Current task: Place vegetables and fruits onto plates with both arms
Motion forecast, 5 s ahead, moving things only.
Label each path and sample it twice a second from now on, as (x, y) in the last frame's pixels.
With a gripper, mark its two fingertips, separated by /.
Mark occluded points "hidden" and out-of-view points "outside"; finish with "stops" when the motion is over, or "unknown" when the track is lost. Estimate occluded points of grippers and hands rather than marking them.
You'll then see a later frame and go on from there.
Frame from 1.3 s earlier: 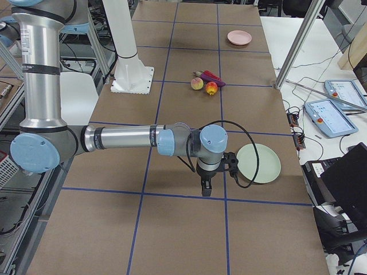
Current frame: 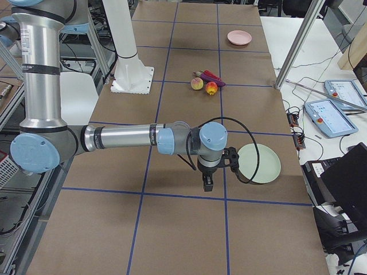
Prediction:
red chili pepper: (212, 76) (212, 76) (212, 76) (212, 76) (212, 76) (212, 76) (212, 76) (212, 76) (212, 76) (215, 73) (222, 66)
robot's left gripper: outside/(211, 0) outside/(215, 2) (221, 8)/(217, 12) (219, 25)/(217, 29) (219, 45)/(218, 50) (220, 63)/(220, 69) (217, 69)/(217, 75) (215, 71)/(215, 77) (214, 74)/(214, 77) (212, 76)/(211, 79) (214, 75)/(214, 77)
robot's right gripper: (204, 167)/(206, 187) (205, 165)/(208, 185) (209, 162)/(212, 182) (212, 158)/(216, 177) stops

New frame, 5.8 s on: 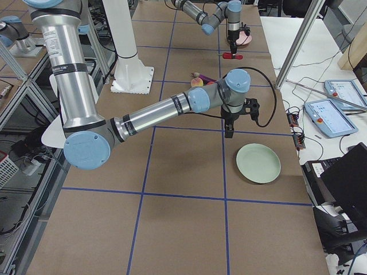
red chili pepper: (232, 56) (236, 49) (241, 42) (245, 35) (246, 30) (246, 31) (245, 33) stops
red-yellow pomegranate: (212, 88) (212, 88) (212, 88) (212, 88) (212, 88) (212, 88) (212, 88) (212, 88) (213, 87) (218, 81) (226, 82)
robot's left gripper: (232, 57)/(233, 59) (237, 48)/(238, 50) (240, 43)/(240, 45) (244, 36)/(244, 38) (245, 30)/(246, 33) (246, 29)/(246, 32) (244, 31)/(244, 35) (245, 28)/(244, 37) (245, 28)/(245, 37) (247, 29)/(246, 37) (244, 33)/(244, 40)
robot's right gripper: (226, 120)/(227, 136) (220, 89)/(218, 103) (216, 78)/(213, 89) (221, 76)/(217, 85) (222, 78)/(218, 87) (220, 79)/(215, 87) (218, 80)/(214, 88) (217, 81)/(212, 89) (215, 84)/(211, 91) (217, 82)/(214, 88) (229, 73)/(225, 80)

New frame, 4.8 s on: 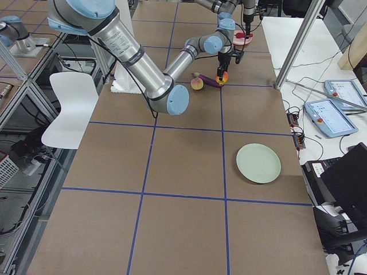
purple eggplant: (208, 80) (208, 80) (208, 80) (208, 80) (208, 80) (209, 79) (214, 75) (221, 67) (231, 52) (241, 38) (245, 30)
red-yellow pomegranate: (222, 77) (232, 90) (243, 103) (249, 116) (254, 128) (258, 139) (258, 145) (257, 150) (255, 152) stops
robot's left gripper: (246, 32)/(246, 39) (236, 42)/(237, 48) (222, 59)/(223, 65) (218, 70)/(219, 76) (216, 75)/(217, 82) (213, 78)/(213, 84) (215, 79)/(215, 83) (226, 68)/(227, 71) (236, 56)/(237, 59) (247, 39)/(247, 42) (252, 30)/(252, 33)
robot's right gripper: (224, 75)/(220, 81) (238, 79)/(235, 87) (246, 96)/(245, 105) (252, 113)/(253, 123) (258, 127)/(260, 137) (260, 133)/(261, 143) (259, 139)/(261, 149) (257, 144)/(259, 154) (253, 145)/(256, 154) (256, 132)/(259, 143) (252, 108)/(253, 120)

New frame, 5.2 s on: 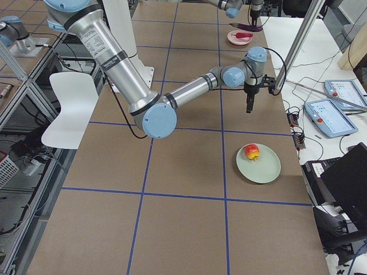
purple eggplant: (247, 27) (243, 29) (240, 35) stops
yellow-pink peach: hidden (197, 84) (197, 84) (197, 84) (197, 84) (197, 84) (197, 84) (199, 83) (204, 82) (210, 80) (222, 89)
robot's left gripper: (252, 28)/(251, 32) (247, 32)/(247, 35) (244, 35)/(244, 39) (245, 32)/(244, 40) (248, 29)/(246, 39) (245, 25)/(244, 33) (240, 20)/(238, 28) (238, 18)/(235, 26) (231, 13)/(228, 21) (220, 8)/(217, 15) (213, 5)/(210, 12)
robot's right gripper: (249, 100)/(249, 112) (240, 87)/(238, 99) (231, 80)/(227, 92) (219, 76)/(215, 87) (208, 72)/(204, 82) (204, 72)/(200, 81) (201, 77)/(197, 85) (199, 80)/(196, 88) (200, 79)/(196, 86) (207, 70)/(203, 78) (220, 80)/(218, 89)

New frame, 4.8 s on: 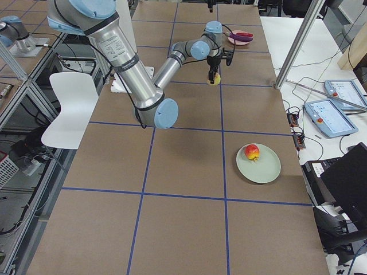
yellow-pink peach: (214, 79) (236, 107) (258, 134) (266, 153) (265, 162) (263, 165) stops
robot's left gripper: (214, 6)/(211, 13) (214, 2)/(210, 9) outside/(208, 6) outside/(207, 6) outside/(207, 6) outside/(207, 6) outside/(207, 6) outside/(206, 6) outside/(204, 2) outside outside
robot's right gripper: (215, 74)/(212, 83) (231, 94)/(231, 104) (256, 126)/(261, 137) (267, 146)/(272, 158) (264, 159)/(270, 170) (262, 159)/(268, 170) (265, 148)/(271, 161) (259, 135)/(265, 150) (230, 143)/(233, 162) (207, 159)/(206, 180) (200, 169)/(199, 190)

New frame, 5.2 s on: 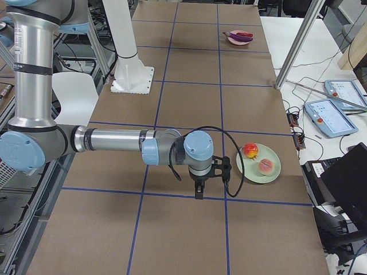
robot's right gripper: (201, 172)/(200, 193) (201, 174)/(200, 195) (200, 171)/(200, 192) (201, 165)/(202, 184) (201, 164)/(202, 184) (201, 165)/(201, 185) stops

